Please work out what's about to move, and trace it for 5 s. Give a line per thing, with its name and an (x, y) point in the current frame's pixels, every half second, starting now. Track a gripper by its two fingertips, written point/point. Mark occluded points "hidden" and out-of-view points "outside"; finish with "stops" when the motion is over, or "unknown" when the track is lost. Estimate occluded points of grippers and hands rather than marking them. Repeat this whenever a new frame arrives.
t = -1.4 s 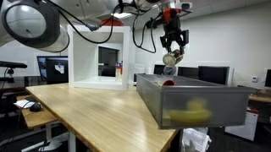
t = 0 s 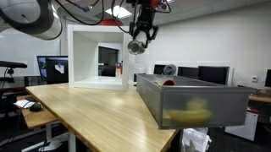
metal can: (137, 47) (136, 57) (137, 66) (135, 68) (132, 66) (131, 67) (131, 73) (134, 77) (133, 86) (130, 91) (128, 92)
gripper: (145, 48)/(134, 45) (144, 57)/(133, 54) (144, 67)/(133, 64) (142, 69)/(131, 66) (138, 70)/(127, 66) (135, 71)/(124, 66) (136, 77)/(125, 72) (139, 80)/(128, 76) (139, 80)/(128, 76) (142, 80)/(126, 74) (142, 79)/(126, 73)

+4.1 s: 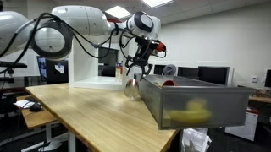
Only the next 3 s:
metal can: (132, 90) (130, 91) (128, 92) stops
gripper: (140, 80)/(128, 76) (142, 80)/(126, 74) (142, 78)/(127, 72) (142, 66)/(127, 62) (147, 51)/(130, 49) (156, 41)/(139, 41) (158, 39)/(140, 40)

